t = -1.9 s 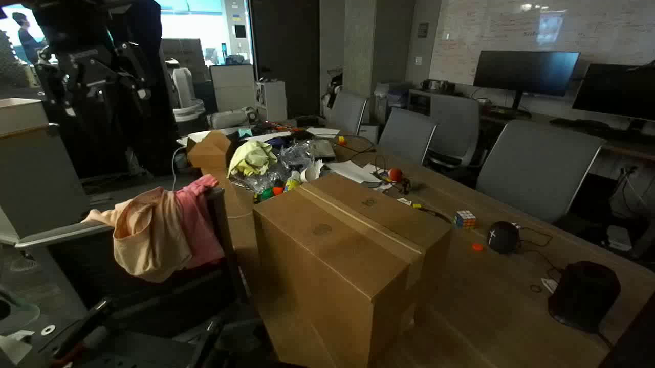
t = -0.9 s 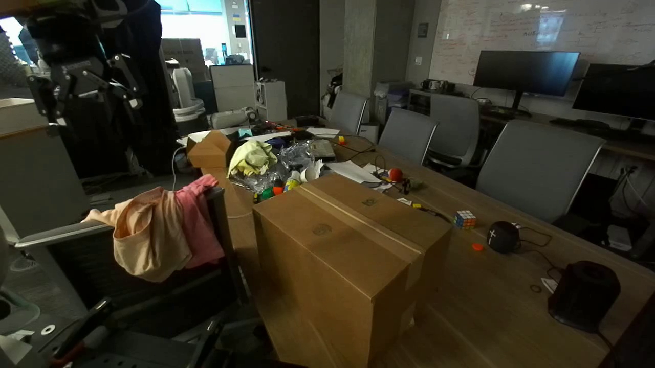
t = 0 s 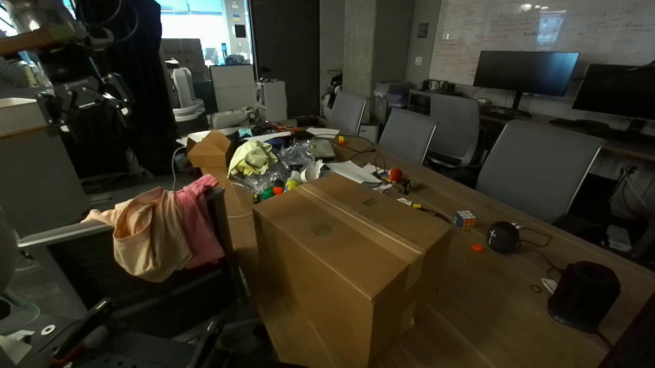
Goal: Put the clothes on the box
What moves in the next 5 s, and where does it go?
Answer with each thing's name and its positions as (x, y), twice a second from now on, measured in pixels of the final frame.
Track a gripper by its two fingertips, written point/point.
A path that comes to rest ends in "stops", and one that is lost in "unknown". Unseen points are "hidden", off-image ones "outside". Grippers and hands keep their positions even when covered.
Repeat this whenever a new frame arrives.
peach garment: (144, 232) (144, 232) (144, 232) (144, 232) (144, 232) (144, 233) (144, 233) (143, 233) (136, 222) (117, 174) (130, 143)
gripper: (128, 128)/(84, 141) (134, 135)/(95, 145) (146, 159)/(110, 168) (154, 177)/(119, 183) (154, 190)/(121, 193) (158, 201)/(124, 204) (149, 204)/(130, 206) (139, 198)/(135, 199) (135, 178)/(131, 179) (107, 118)/(103, 119) (107, 87)/(103, 88)

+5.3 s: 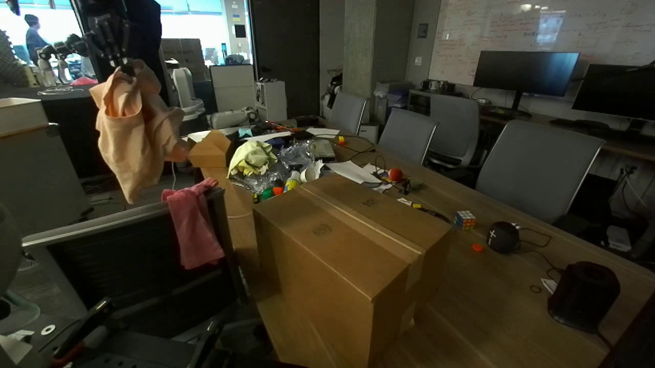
peach garment: (137, 127) (171, 111) (203, 120) (222, 128) (253, 120) (291, 105) (305, 140) (307, 200) (308, 220) stops
gripper: (129, 77)/(125, 78) (166, 57)/(163, 57) (202, 70)/(200, 68) (222, 83)/(222, 81) (228, 74)/(228, 72) (282, 54)/(283, 53) (306, 55)/(308, 54) (277, 79)/(282, 76) (235, 84)/(233, 80) (157, 83)/(146, 81) (129, 105)/(103, 106)

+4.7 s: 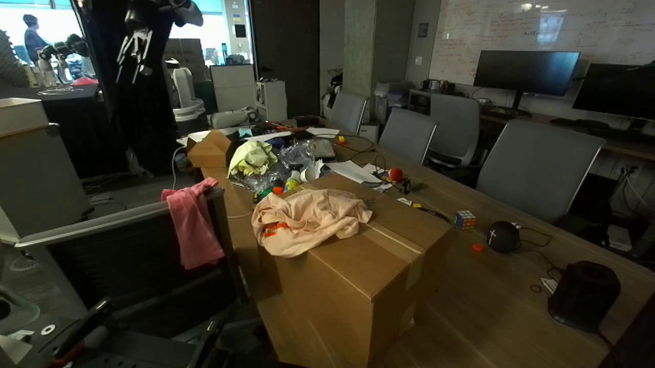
pink garment: (193, 223) (193, 223) (193, 223) (193, 223) (193, 223) (192, 224) (191, 224) (193, 222) (194, 219) (186, 195) (198, 165)
gripper: (139, 87)/(123, 86) (140, 116)/(110, 119) (168, 135)/(138, 140) (194, 154)/(165, 157) (203, 174)/(176, 174) (198, 187)/(172, 185) (200, 195)/(175, 193) (195, 196)/(184, 194) (189, 192)/(185, 192) (183, 164)/(178, 163) (174, 117)/(169, 118)

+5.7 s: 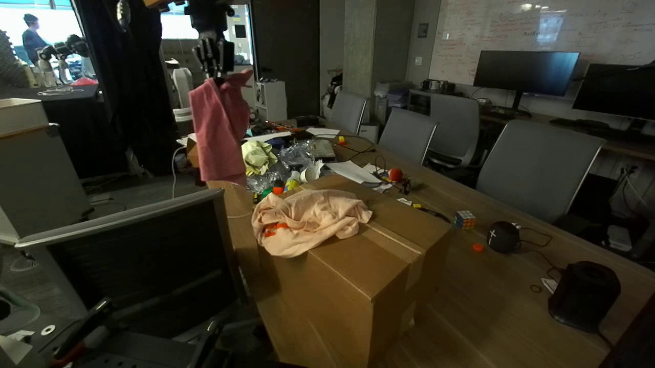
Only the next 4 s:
pink garment: (220, 124) (261, 111) (296, 94) (320, 118) (332, 208) stops
gripper: (219, 90)/(215, 91) (270, 73)/(268, 73) (293, 63)/(292, 62) (313, 44)/(314, 43) (292, 63)/(292, 62) (215, 85)/(210, 85) (189, 100)/(169, 102) (203, 108)/(168, 108) (199, 107)/(160, 107)

